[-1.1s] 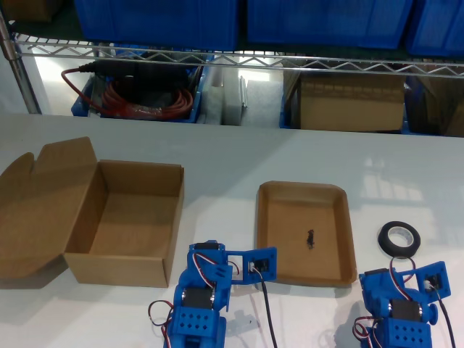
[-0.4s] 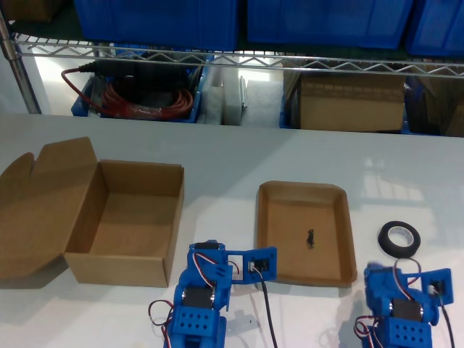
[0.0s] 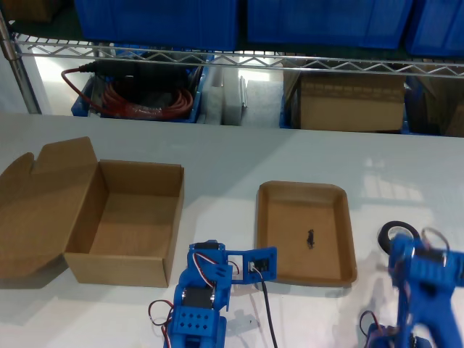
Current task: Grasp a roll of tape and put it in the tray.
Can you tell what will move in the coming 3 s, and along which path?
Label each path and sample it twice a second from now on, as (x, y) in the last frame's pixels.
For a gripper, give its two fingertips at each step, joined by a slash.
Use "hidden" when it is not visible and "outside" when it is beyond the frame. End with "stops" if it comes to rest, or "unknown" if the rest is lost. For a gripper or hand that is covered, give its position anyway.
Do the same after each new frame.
black tape roll: (399, 239) (399, 239) (400, 240) (362, 229) (302, 235) (297, 243) (297, 249)
right gripper: (399, 274)/(405, 279) (402, 240)/(418, 253) (406, 243)/(415, 249) (369, 233)/(378, 238) (309, 238)/(321, 243) (326, 255)/(339, 260) (381, 283)/(389, 283)

